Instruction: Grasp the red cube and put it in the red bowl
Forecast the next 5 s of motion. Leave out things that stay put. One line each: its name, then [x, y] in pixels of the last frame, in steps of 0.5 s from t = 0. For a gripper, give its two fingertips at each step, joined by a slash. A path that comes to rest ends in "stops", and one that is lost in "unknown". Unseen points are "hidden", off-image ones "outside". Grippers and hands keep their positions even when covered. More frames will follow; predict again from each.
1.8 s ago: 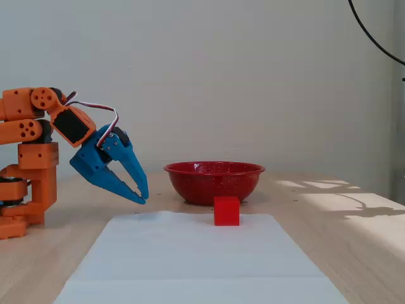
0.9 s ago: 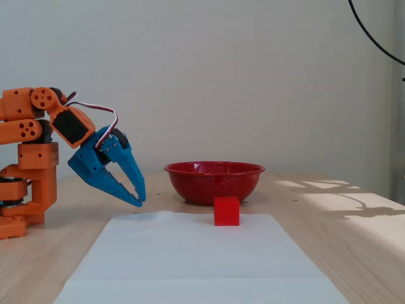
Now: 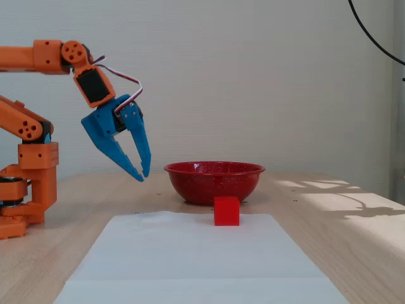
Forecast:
blue gripper: [142, 181]/[146, 176] [160, 162]/[165, 158] [182, 162]/[192, 160] [188, 179]/[221, 169] [193, 195]/[251, 178] [197, 211]/[270, 191] [202, 221]/[275, 202] [209, 223]/[278, 206] [209, 223]/[265, 214] [210, 223]/[246, 222] [211, 217]/[241, 218]

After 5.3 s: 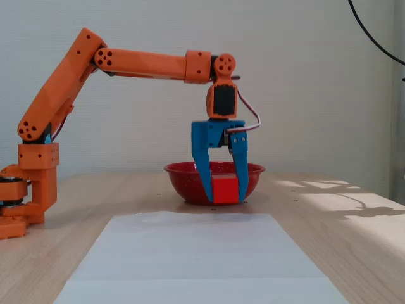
red cube: [225, 189] [237, 110] [228, 103] [224, 133] [221, 158] hidden hidden hidden hidden hidden hidden
blue gripper: [211, 201]/[241, 201] [227, 125]/[255, 116] [221, 117]/[244, 106] [217, 146]/[239, 136] [213, 163]/[232, 155] [208, 133]/[220, 126] [202, 102]/[207, 98] [192, 106]/[196, 101] [181, 146]/[184, 140] [173, 175]/[175, 168] [161, 187]/[163, 181]

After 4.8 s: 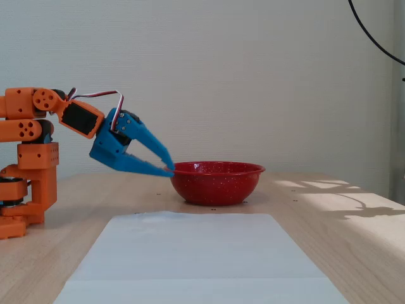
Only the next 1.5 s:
blue gripper: [173, 175]/[174, 169] [144, 204]/[146, 199] stops

